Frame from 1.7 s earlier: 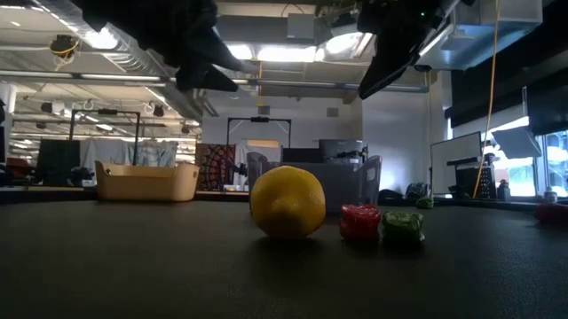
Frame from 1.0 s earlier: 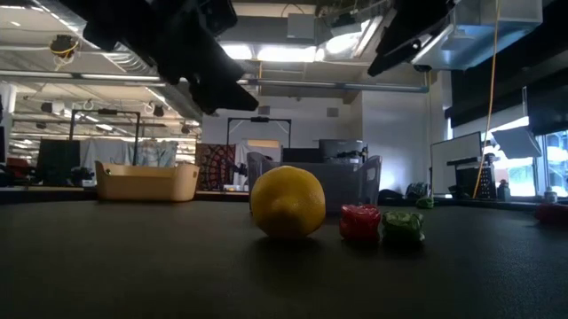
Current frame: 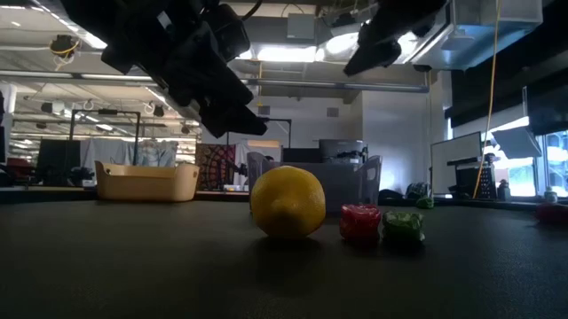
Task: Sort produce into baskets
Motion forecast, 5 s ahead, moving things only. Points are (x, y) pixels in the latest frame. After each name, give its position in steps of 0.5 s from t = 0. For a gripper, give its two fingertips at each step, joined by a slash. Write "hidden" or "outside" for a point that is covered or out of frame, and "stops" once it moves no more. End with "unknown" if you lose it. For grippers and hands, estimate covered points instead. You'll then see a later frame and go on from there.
yellow lemon: (288, 202) (288, 202) (288, 202) (288, 202) (288, 202) (288, 202) (288, 202) (288, 202) (292, 202) (296, 201) (277, 162)
left gripper: (253, 97)/(266, 130) (255, 79)/(271, 117) (272, 88)/(285, 128) (288, 118)/(294, 144) (291, 127)/(293, 150) (290, 138)/(288, 157) (288, 152)/(283, 166) (288, 165)/(279, 175) (293, 176)/(280, 184) (298, 188)/(280, 193) (278, 150)/(262, 159)
right gripper: (359, 43)/(345, 73) (385, 36)/(378, 68) (429, 38)/(453, 51) (463, 22)/(512, 31) (468, 24)/(520, 30) (467, 28)/(520, 31) (466, 31)/(519, 32) stops

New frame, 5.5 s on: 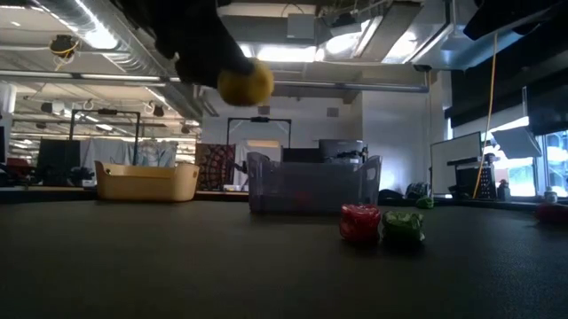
yellow lemon: (246, 82) (210, 75) (195, 98) (180, 121) (165, 144) (162, 165) (162, 166) hidden hidden hidden hidden
left gripper: (250, 70)/(232, 81) (218, 67)/(201, 73) (205, 93)/(185, 96) (192, 118)/(169, 119) (178, 144)/(154, 142) (175, 165)/(151, 161) (175, 166)/(149, 162) (187, 160)/(162, 156) (202, 143)/(186, 141) (184, 99)/(171, 97) (166, 55)/(156, 53)
right gripper: (464, 35)/(519, 33) (462, 38)/(518, 33) (457, 38)/(496, 36) (451, 38)/(475, 40) (446, 38)/(453, 43) (445, 38)/(452, 43) (446, 38)/(453, 43) (446, 38)/(453, 43) stops

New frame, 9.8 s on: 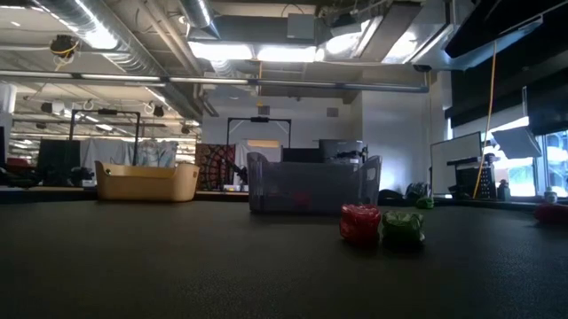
yellow lemon: hidden hidden hidden (2, 77) (73, 101) (140, 119) (166, 117) (167, 117) (164, 123) (161, 142) (159, 162)
left gripper: outside outside outside outside (107, 87)/(94, 83) (156, 106)/(144, 102) (178, 108)/(168, 105) (178, 110)/(166, 106) (174, 117)/(160, 112) (171, 139)/(158, 133) (167, 161)/(156, 155)
right gripper: (445, 51)/(452, 58) (446, 52)/(453, 58) (446, 54)/(454, 60) (440, 51)/(447, 58) (437, 49)/(444, 55) (431, 51)/(437, 57) (405, 71)/(412, 77) (396, 81)/(403, 87) (391, 88)/(398, 94) (381, 98)/(387, 103) (371, 108)/(376, 112)

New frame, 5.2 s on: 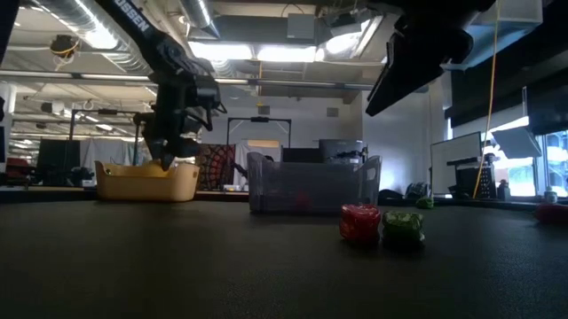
small red bell pepper: (360, 223) (360, 223) (360, 223) (360, 223) (360, 223) (360, 223) (360, 223) (360, 223) (360, 225) (349, 196) (331, 121)
left gripper: (166, 170)/(155, 163) (166, 167)/(154, 156) (201, 122)/(186, 117) (217, 74)/(222, 61) (247, 38)/(248, 65) (298, 97)/(290, 119) (327, 139)/(318, 165) (374, 189)/(348, 206) (379, 217)/(357, 229) (363, 191)/(345, 203) (341, 116)/(327, 129)
right gripper: (367, 112)/(372, 115) (359, 114)/(365, 119) (368, 112)/(375, 117) (370, 87)/(377, 92) (372, 85)/(378, 91) (372, 87)/(379, 93) (374, 89)/(380, 94) (373, 88)/(379, 94) (373, 94)/(380, 99) (375, 96)/(382, 101) (394, 83)/(401, 88)

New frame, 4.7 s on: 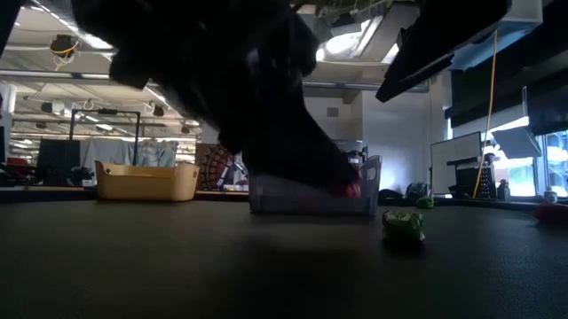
small red bell pepper: (343, 183) (313, 95) (295, 121) (288, 187) (278, 198) stops
long red pepper: (553, 214) (553, 214) (553, 214) (553, 214) (553, 214) (553, 214) (553, 214) (543, 214) (480, 176) (413, 151) (354, 142)
left gripper: (356, 178)/(339, 191) (324, 92)/(312, 101) (304, 121)/(294, 125) (302, 127)/(288, 132) (302, 128)/(287, 134) (303, 127)/(288, 133) (304, 127)/(288, 133) (304, 127)/(289, 133) (304, 126)/(290, 131) (298, 118)/(285, 125) (290, 109)/(277, 116)
right gripper: (376, 97)/(382, 102) (411, 74)/(417, 79) (450, 133)/(456, 137) (455, 157)/(461, 155) (515, 160)/(500, 155) (549, 182)/(530, 171) (563, 209)/(542, 200) (550, 218)/(537, 213) (485, 178)/(476, 173) (417, 153)/(409, 148) (357, 144)/(351, 140)

